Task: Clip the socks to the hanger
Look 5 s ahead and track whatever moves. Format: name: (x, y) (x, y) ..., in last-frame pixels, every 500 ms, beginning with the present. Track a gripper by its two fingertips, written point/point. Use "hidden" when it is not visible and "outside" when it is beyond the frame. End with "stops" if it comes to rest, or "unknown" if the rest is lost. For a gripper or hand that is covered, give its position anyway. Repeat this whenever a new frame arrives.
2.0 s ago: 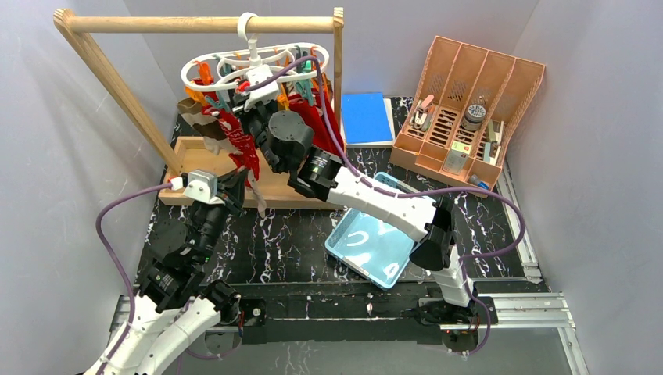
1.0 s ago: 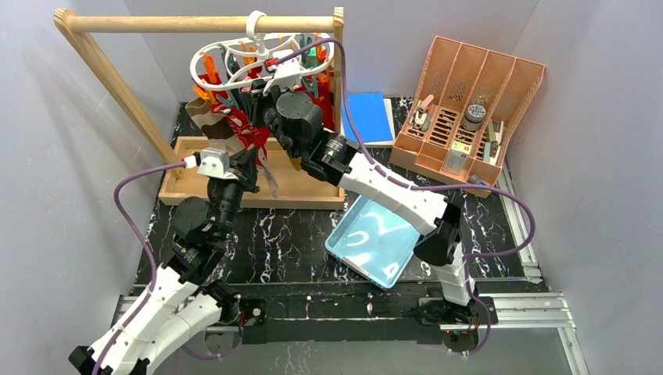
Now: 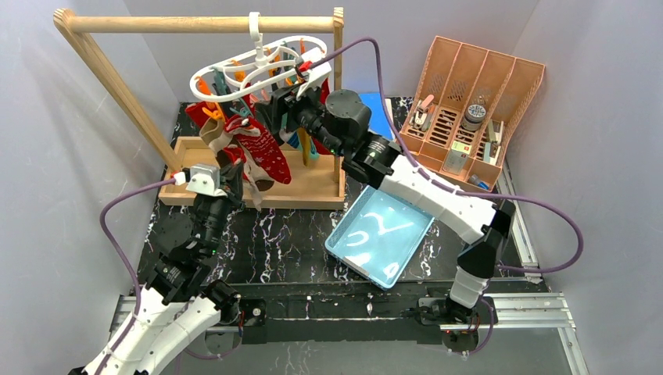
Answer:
robot's left gripper: (239, 160)/(242, 160) (241, 166)/(243, 167) (241, 168)/(243, 169) (238, 171)/(240, 172) (233, 174)/(235, 175) (228, 173)/(230, 174) (238, 159)/(241, 159) (248, 149)/(251, 150) stops
robot's right gripper: (256, 103)/(279, 90) (294, 90)/(308, 75) (267, 118)/(282, 103) (245, 93)/(262, 81) (279, 67)/(301, 62) (299, 63)/(323, 58) (297, 95)/(318, 85) (293, 103)/(316, 90) (291, 102)/(315, 87) (283, 102)/(307, 86) (277, 99)/(302, 82)

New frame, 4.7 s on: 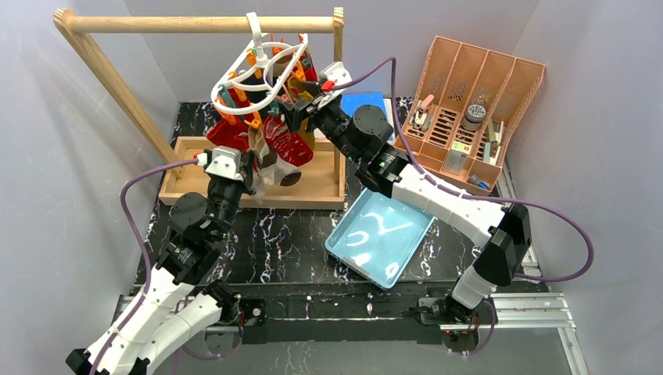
red and beige sock: (254, 174) (254, 173) (254, 173) (254, 173) (256, 173) (258, 172) (259, 172) (259, 172) (258, 173) (256, 172) (274, 177)
robot's left gripper: (251, 148)/(253, 148) (251, 148)/(254, 149) (251, 148)/(254, 149) (252, 148)/(254, 148) (253, 148)/(255, 148) (253, 148)/(255, 148) (253, 148)/(255, 148) (253, 148)/(255, 148) (253, 148)/(256, 149) (250, 149)/(253, 150) (268, 151)/(270, 153)
robot's right gripper: (277, 99)/(302, 82) (272, 100)/(296, 82) (268, 103)/(292, 85) (265, 101)/(288, 83) (263, 98)/(286, 80) (261, 90)/(284, 73) (262, 88)/(286, 72) (265, 86)/(286, 73) (267, 83)/(277, 77) (263, 77)/(271, 73) (264, 79)/(272, 77)

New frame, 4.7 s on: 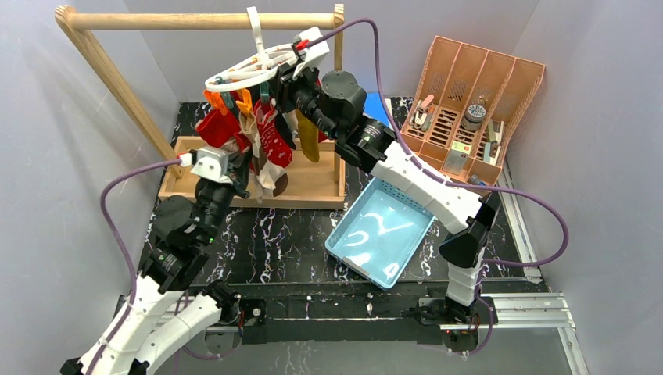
red and beige sock: (256, 171) (282, 181) (290, 199) (293, 181) (294, 156) (289, 149) (286, 146) (286, 145) (288, 144) (290, 143) (282, 151)
white oval clip hanger: (260, 70) (261, 67) (262, 67) (265, 67) (267, 66) (270, 64) (275, 63) (276, 65) (279, 65) (284, 64) (275, 71)
robot's left gripper: (248, 148)/(251, 149) (272, 154)/(274, 155) (287, 181)/(289, 182) (293, 156)/(295, 157) (283, 130)/(286, 130) (274, 125)/(277, 126) (279, 128)/(281, 129) (278, 125)/(280, 125) (283, 124)/(285, 125) (281, 127)/(284, 128) (273, 135)/(276, 136)
robot's right gripper: (263, 77)/(272, 73) (264, 79)/(272, 77) (267, 84)/(276, 82) (267, 89)/(275, 87) (269, 96)/(277, 94) (272, 98)/(280, 96) (275, 98)/(283, 96) (278, 98)/(286, 96) (286, 97)/(293, 95) (292, 100)/(298, 98) (290, 105)/(306, 99)

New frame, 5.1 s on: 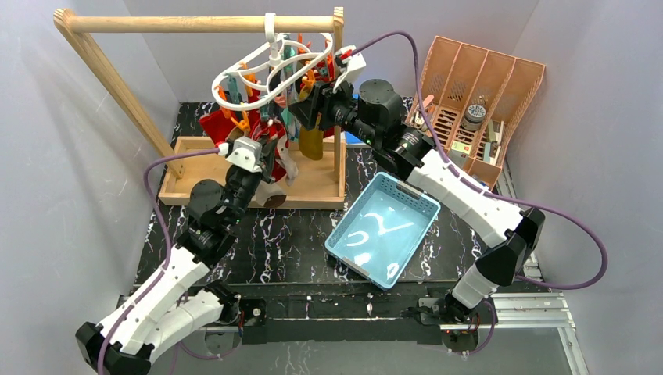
red and beige sock: (281, 152) (278, 162) (258, 181) (252, 185) (246, 188) (248, 189) stops
robot's left gripper: (273, 135)/(276, 136) (273, 145)/(275, 146) (249, 165)/(252, 167) (241, 174)/(244, 175) stops
robot's right gripper: (290, 105)/(306, 99) (285, 118)/(304, 105) (274, 122)/(296, 107) (272, 110)/(296, 98) (270, 110)/(297, 97) (266, 108)/(301, 91) (259, 108)/(289, 92) (258, 103)/(282, 90) (257, 101)/(280, 87) (257, 98)/(273, 88) (257, 93)/(265, 88)

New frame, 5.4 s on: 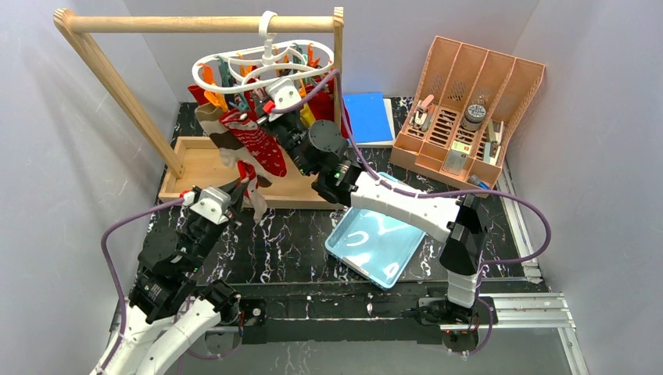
red and beige sock: (253, 191) (264, 181) (267, 164) (269, 159) (270, 154) (272, 151) stops
robot's left gripper: (246, 176)/(249, 178) (252, 162)/(254, 163) (254, 143)/(257, 144) (263, 133)/(265, 134) (258, 130)/(260, 131) (261, 129)/(263, 130) (260, 127)/(262, 127) (257, 125)/(259, 126) (259, 126)/(262, 127) stops

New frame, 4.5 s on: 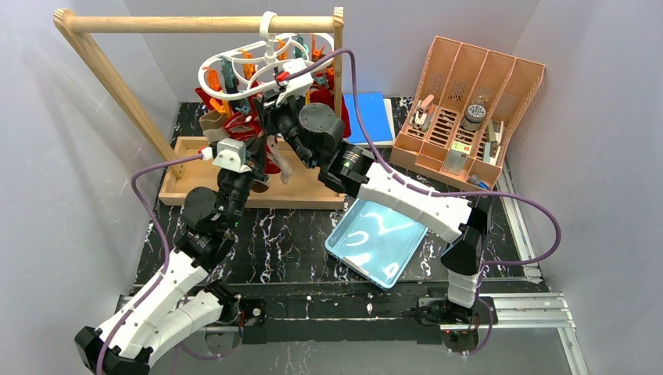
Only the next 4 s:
red and beige sock: (276, 154) (276, 152) (276, 151) (275, 150) (275, 149) (276, 148) (278, 143) (287, 133) (294, 137)
robot's left gripper: (262, 132)/(264, 132) (264, 130)/(267, 130) (264, 127)/(266, 127) (263, 120)/(265, 121) (261, 120)/(263, 121) (259, 119)/(262, 120) (254, 122)/(266, 126) (211, 146)/(253, 156) (197, 181)/(231, 167)
robot's right gripper: (254, 98)/(263, 94) (254, 98)/(262, 95) (256, 99)/(264, 95) (255, 99)/(263, 96) (255, 100)/(264, 97) (251, 104)/(278, 94) (294, 129)/(325, 114) (336, 141)/(368, 129) (356, 149)/(389, 149)

